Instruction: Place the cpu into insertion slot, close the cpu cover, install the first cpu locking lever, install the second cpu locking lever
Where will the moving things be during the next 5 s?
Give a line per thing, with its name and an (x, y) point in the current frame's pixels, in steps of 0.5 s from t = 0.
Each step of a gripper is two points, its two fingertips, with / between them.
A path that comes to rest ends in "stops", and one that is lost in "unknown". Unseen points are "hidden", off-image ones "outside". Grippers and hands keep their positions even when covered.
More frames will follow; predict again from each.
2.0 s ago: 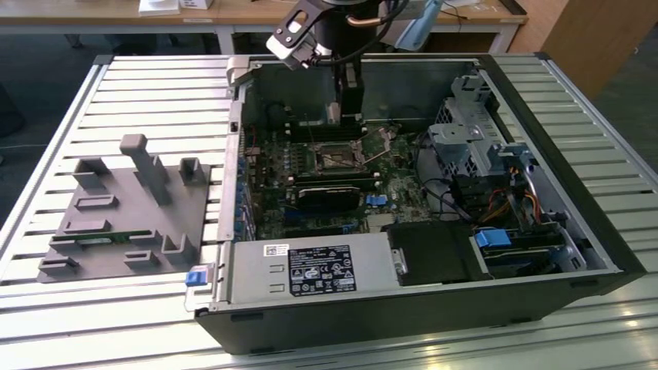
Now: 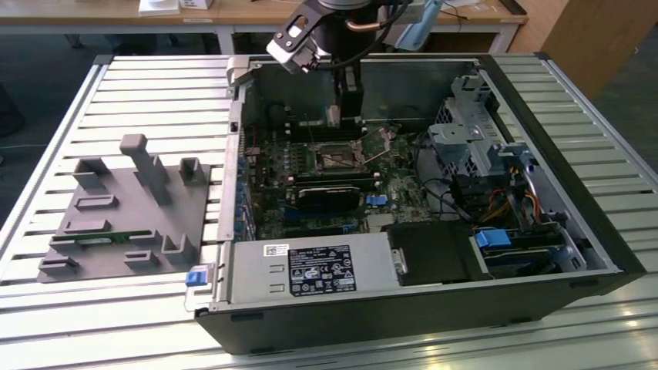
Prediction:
cpu chip: (347, 121) (347, 122) (347, 123) (347, 125) (347, 125) (347, 127) (347, 128) (347, 129) (347, 131) stops
gripper: (346, 135)/(342, 115) (346, 136)/(342, 116) (345, 137)/(342, 117) (345, 138)/(342, 118) (345, 139)/(342, 119) (345, 140)/(342, 120) (345, 141)/(342, 121) (344, 142)/(341, 122) (344, 145)/(340, 125) stops

